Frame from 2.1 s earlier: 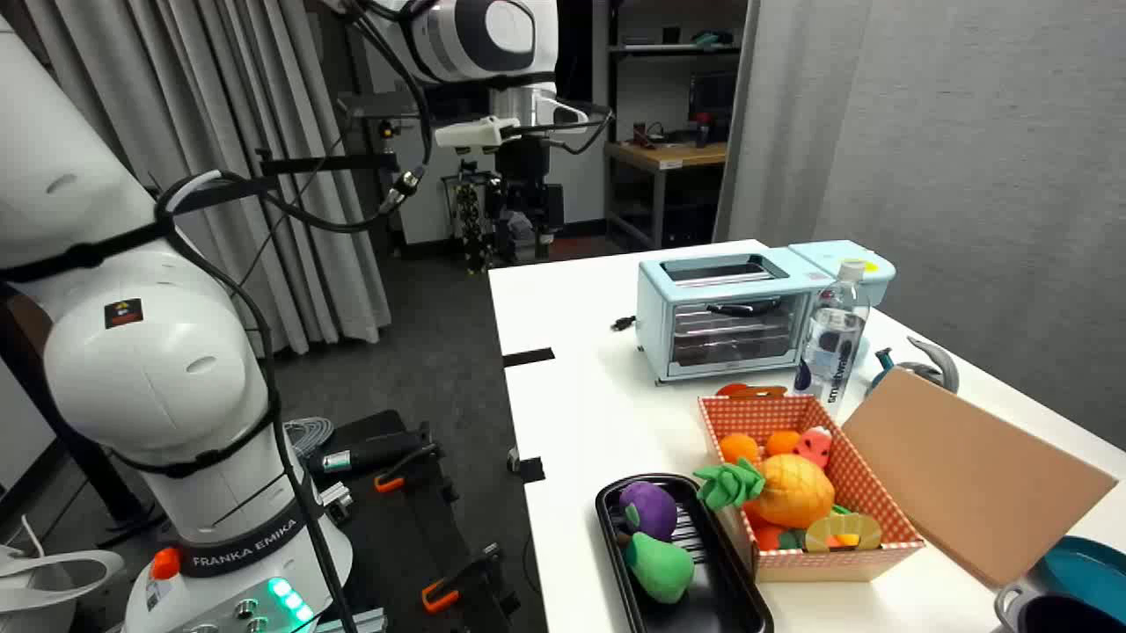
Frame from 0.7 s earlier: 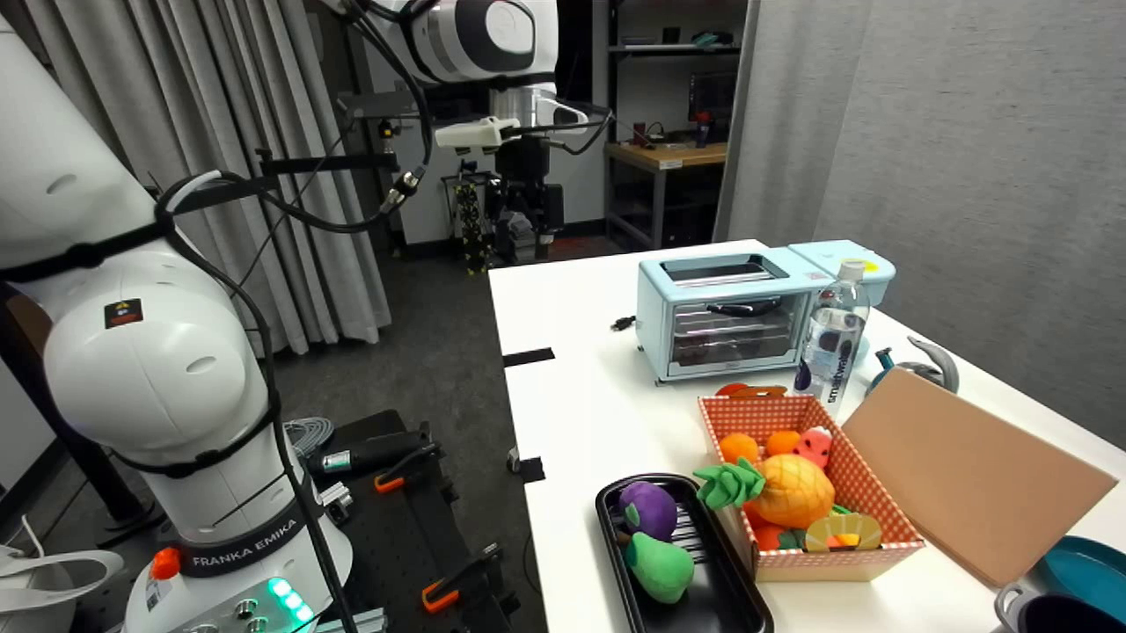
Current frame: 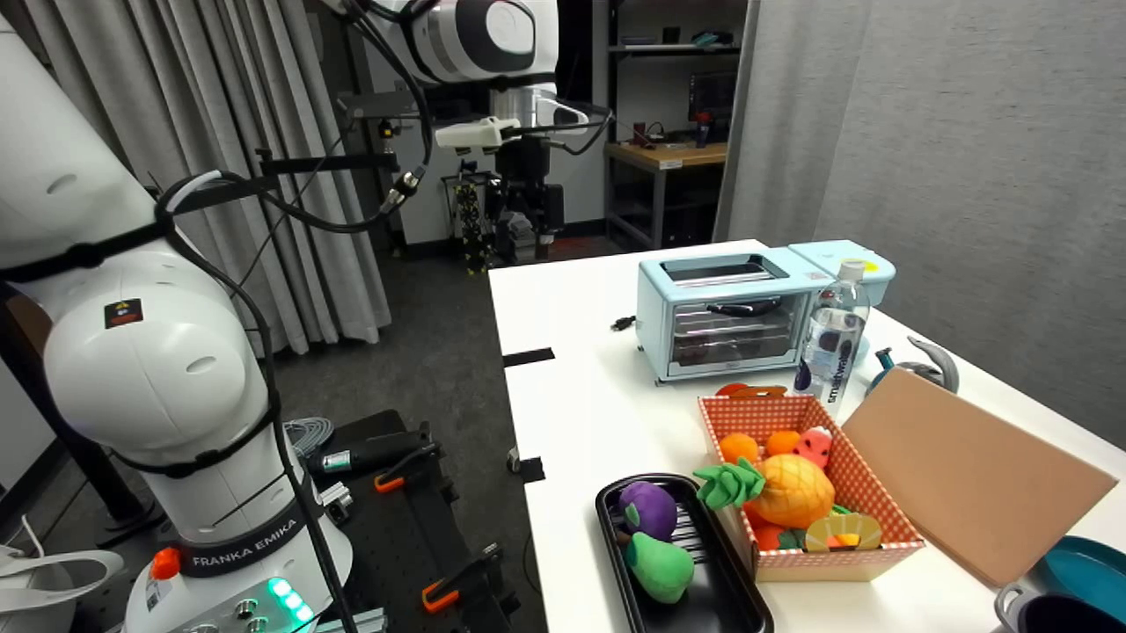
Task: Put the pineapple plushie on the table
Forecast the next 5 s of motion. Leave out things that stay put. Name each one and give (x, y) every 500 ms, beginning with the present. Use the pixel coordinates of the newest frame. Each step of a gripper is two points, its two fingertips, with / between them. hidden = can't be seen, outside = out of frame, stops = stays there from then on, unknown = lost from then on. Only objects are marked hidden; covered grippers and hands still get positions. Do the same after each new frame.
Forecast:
gripper: (543, 259)/(506, 250) (543, 259)/(506, 250) (541, 259)/(509, 250) (531, 260)/(513, 249) (520, 260)/(509, 247) (540, 276)/(529, 260) (622, 323)/(621, 298) (656, 362)/(664, 331) (696, 395)/(710, 362) (703, 390)/(723, 357) (701, 391)/(721, 358)

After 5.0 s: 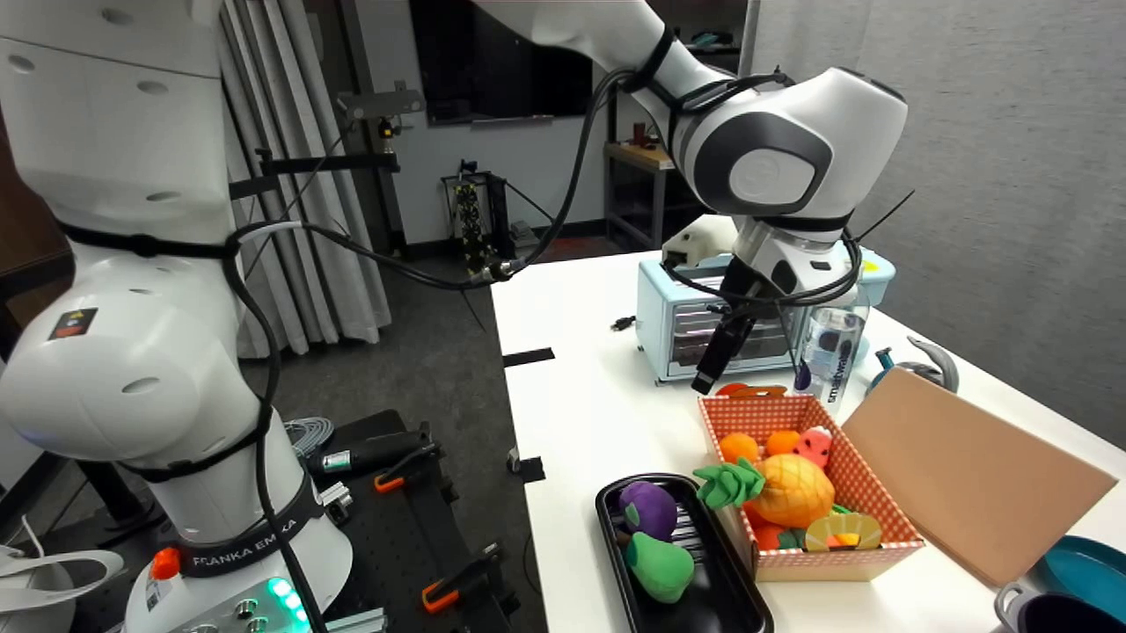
pineapple plushie: (772, 489) (772, 489) (772, 489) (772, 489) (772, 489) (766, 492) (760, 494) (765, 489) (740, 469) (685, 438) (595, 441)
gripper: (701, 391)/(721, 358) (782, 478)/(819, 444) (839, 591)/(902, 566) (828, 511)/(883, 490) (816, 458)/(865, 437) (760, 505)/(811, 490) (754, 515)/(792, 504) (765, 508)/(778, 504) (771, 467)/(781, 463) (686, 436)/(694, 431) (601, 438)/(615, 428)

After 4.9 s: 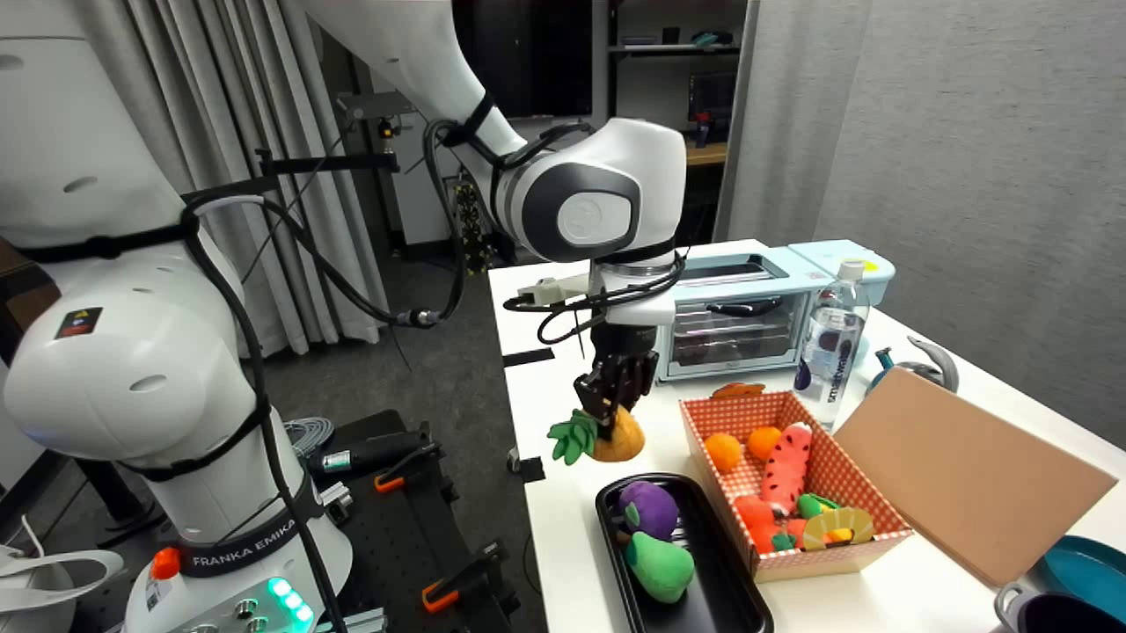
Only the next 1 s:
pineapple plushie: (600, 434) (562, 482) hidden
gripper: (609, 436)/(619, 429) (571, 448)/(606, 426) (540, 444)/(584, 424)

